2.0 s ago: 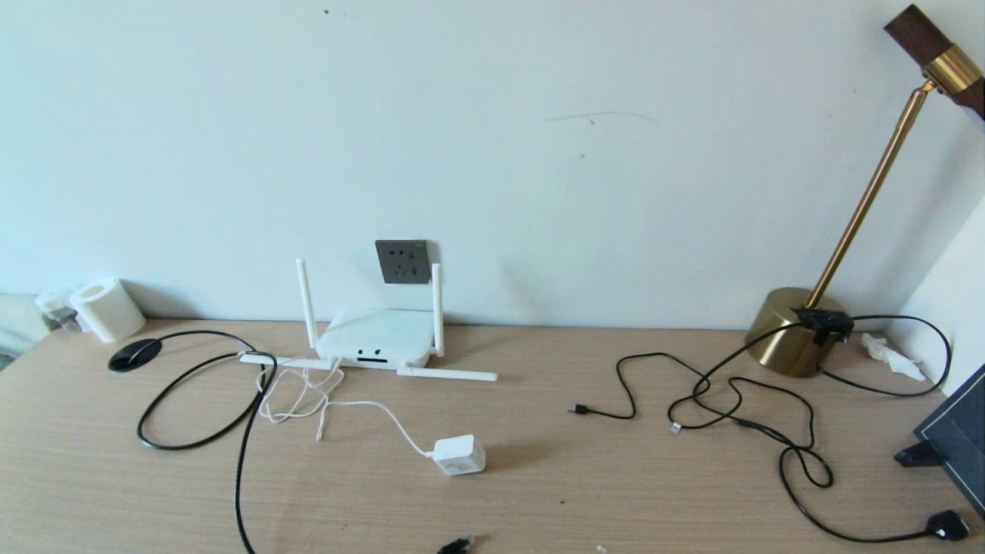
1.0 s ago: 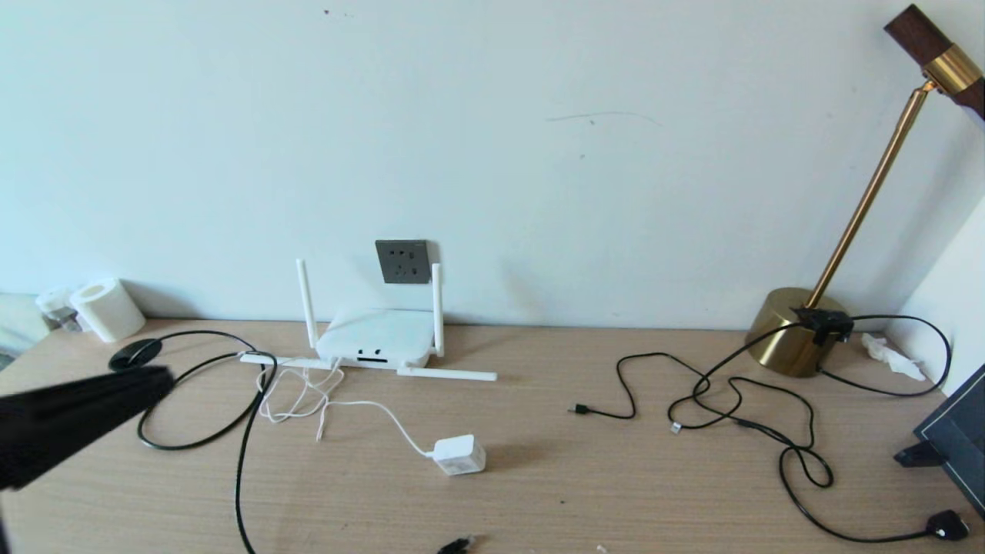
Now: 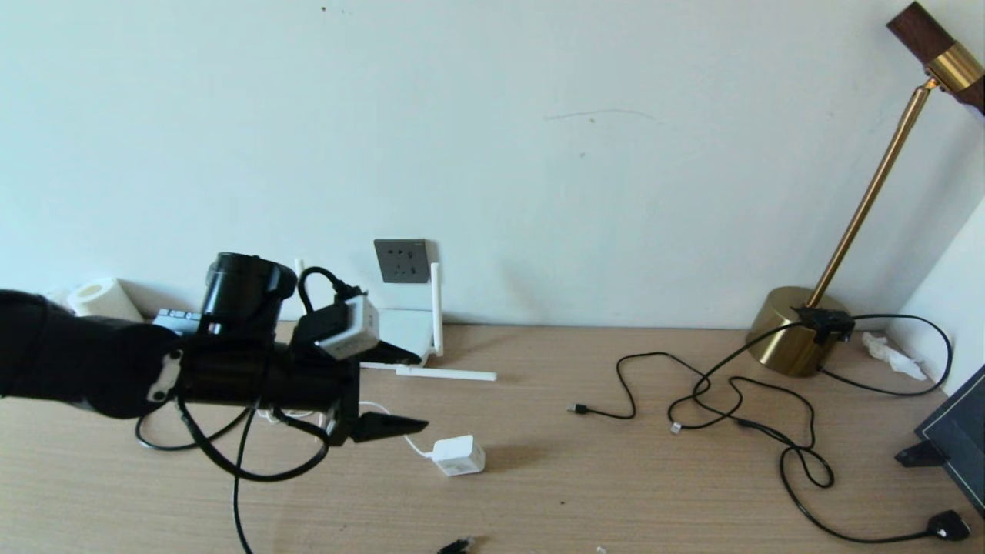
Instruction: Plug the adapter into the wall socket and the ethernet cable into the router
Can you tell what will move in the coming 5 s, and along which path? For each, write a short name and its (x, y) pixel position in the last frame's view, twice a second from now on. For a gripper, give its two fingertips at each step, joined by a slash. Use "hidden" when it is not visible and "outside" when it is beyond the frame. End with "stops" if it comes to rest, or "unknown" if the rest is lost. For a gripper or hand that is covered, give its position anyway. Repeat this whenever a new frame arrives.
white power adapter: (459, 454) (459, 454) (459, 454) (459, 454) (459, 454) (458, 454) (456, 460) (435, 451) (342, 385) (268, 328) (310, 302)
robot's left gripper: (410, 357)/(417, 419) (449, 385)/(447, 459) (445, 411)/(438, 486) (450, 410)/(444, 485) (461, 418)/(455, 493) (458, 422)/(453, 498) (458, 442)/(455, 478) (446, 447)/(445, 468) (336, 384)/(340, 399) (223, 320)/(235, 322) (299, 302)/(313, 297)

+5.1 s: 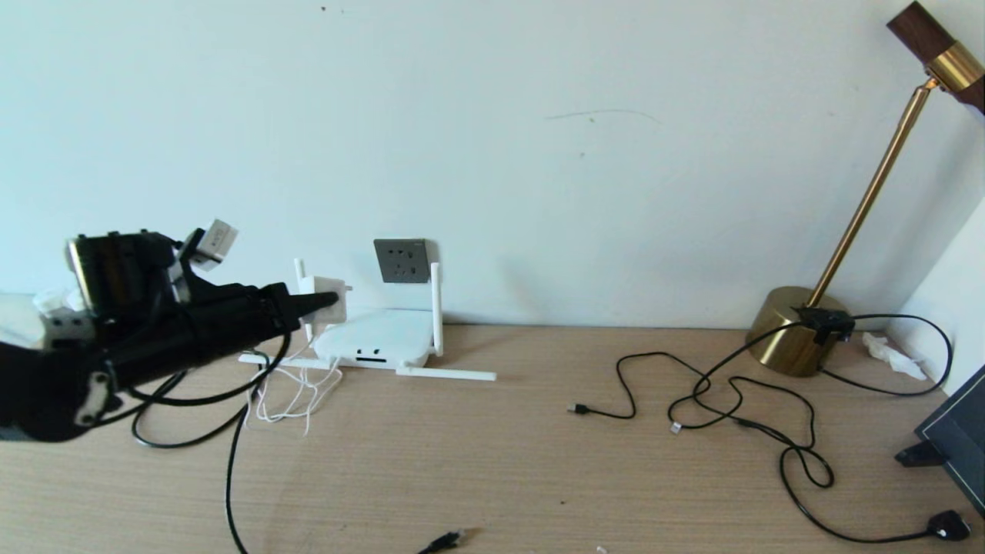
white power adapter: (323, 300) (345, 295) (368, 288) (382, 278) (384, 270) (386, 272) (386, 268) (386, 264) stops
robot's left gripper: (309, 299)/(323, 295) (333, 291)/(349, 291) (362, 284)/(378, 287) (378, 273)/(394, 276) (380, 265)/(397, 267) (381, 268)/(397, 270) (378, 265)/(395, 266) stops

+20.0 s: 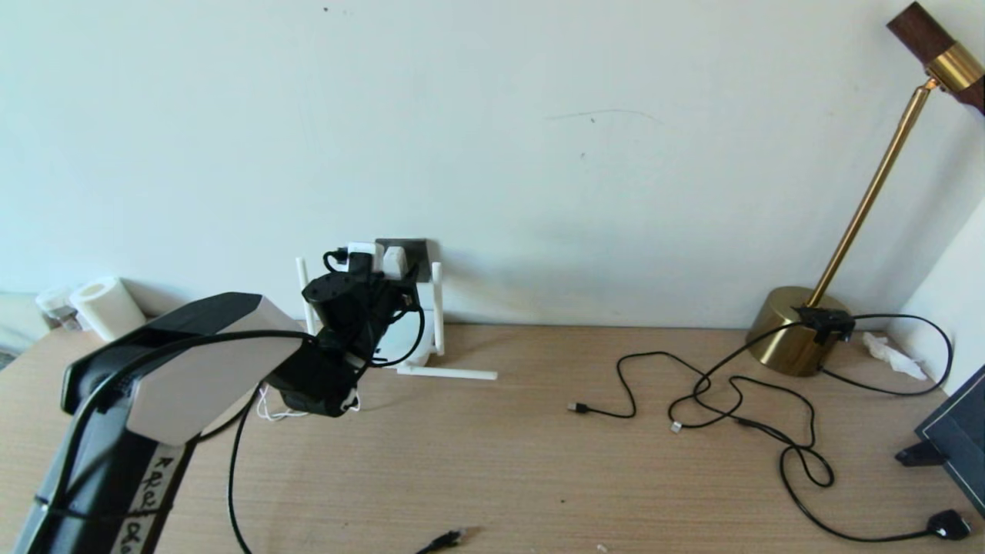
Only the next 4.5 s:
robot's left gripper: (382, 259)/(409, 262) (371, 257)/(415, 262) (365, 260)/(418, 266) (351, 247)/(412, 255) (295, 214)/(374, 226) (311, 396)/(377, 483) outside (396, 489)/outside (408, 492)/outside (422, 495)/outside

